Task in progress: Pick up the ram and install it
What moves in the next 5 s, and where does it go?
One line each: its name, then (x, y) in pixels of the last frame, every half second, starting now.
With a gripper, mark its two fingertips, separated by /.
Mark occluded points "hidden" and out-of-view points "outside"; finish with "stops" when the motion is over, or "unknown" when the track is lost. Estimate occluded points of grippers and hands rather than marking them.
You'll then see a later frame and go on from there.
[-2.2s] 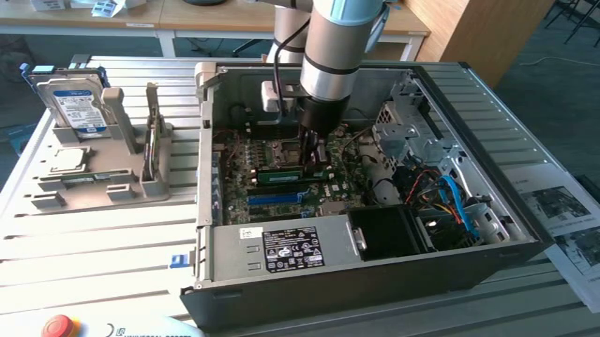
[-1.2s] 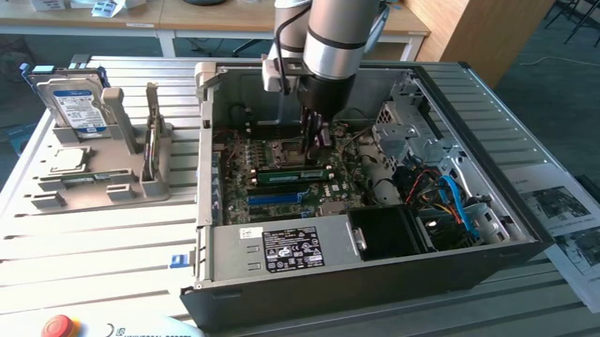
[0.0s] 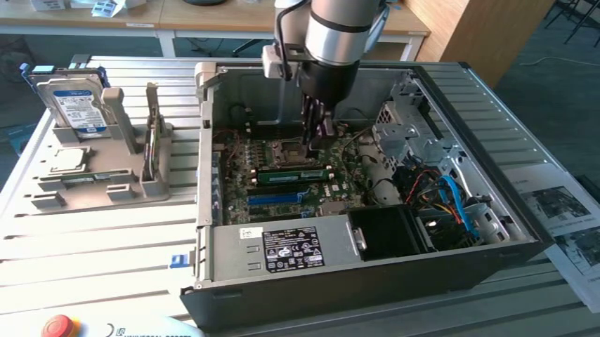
gripper: (306, 146)/(309, 158) (307, 143)/(310, 155) (307, 141)/(310, 152) (308, 138)/(311, 149) (309, 135)/(312, 146) (309, 132)/(312, 144) (309, 132)/(312, 144) (309, 132)/(312, 144) (309, 132)/(312, 144) (310, 136)/(311, 140) (311, 138)/(311, 138)

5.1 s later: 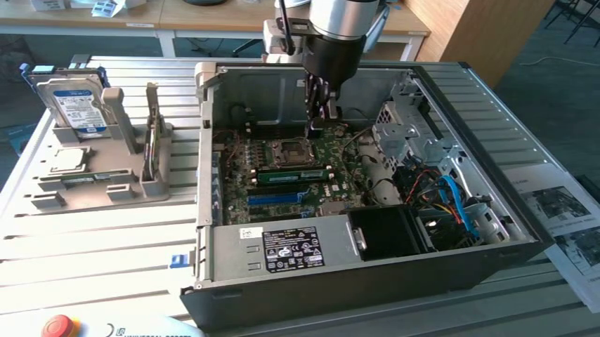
gripper: (311, 138)/(311, 138) (311, 138)/(311, 138) (311, 138)/(311, 138) (313, 138)/(313, 138) (320, 138)/(320, 138) (327, 137)/(327, 137) (334, 137)/(334, 137) (341, 137)/(341, 137) stops

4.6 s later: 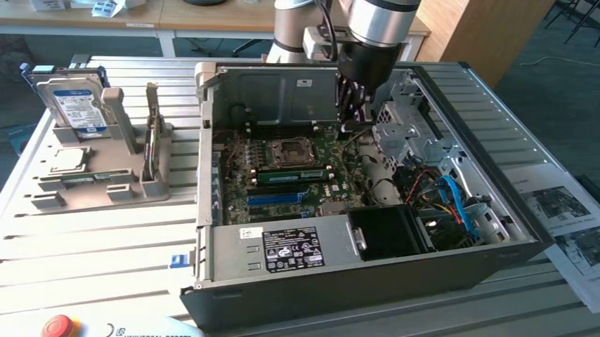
gripper: (340, 140)/(340, 140) (340, 140)/(340, 140) (339, 142)/(339, 143) (338, 146)/(338, 146) (337, 150)/(337, 150) (336, 154)/(336, 154) (335, 157)/(335, 157) (334, 160)/(334, 160) (333, 163)/(333, 163) stops

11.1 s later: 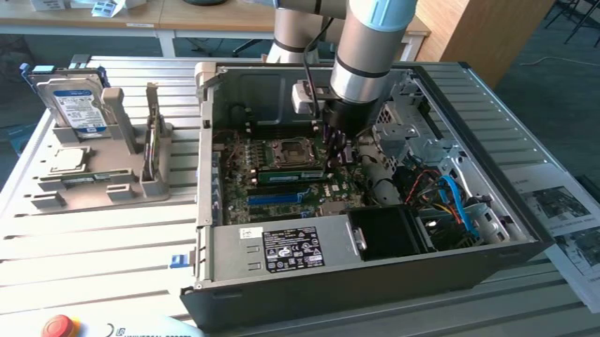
gripper: (327, 173)/(327, 173) (327, 173)/(327, 173) (327, 171)/(328, 171) (328, 169)/(328, 170) (329, 168)/(329, 168) (329, 167)/(329, 167) (325, 167)/(325, 167) (313, 168)/(313, 168) (301, 169)/(301, 169) (290, 170)/(290, 170) (284, 170)/(284, 170)

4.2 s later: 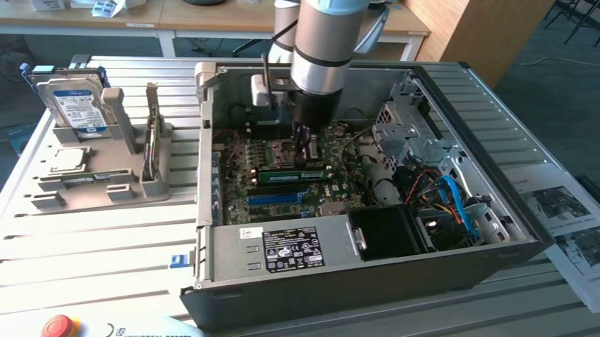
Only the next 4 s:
gripper: (296, 169)/(296, 169) (286, 170)/(286, 170) stops

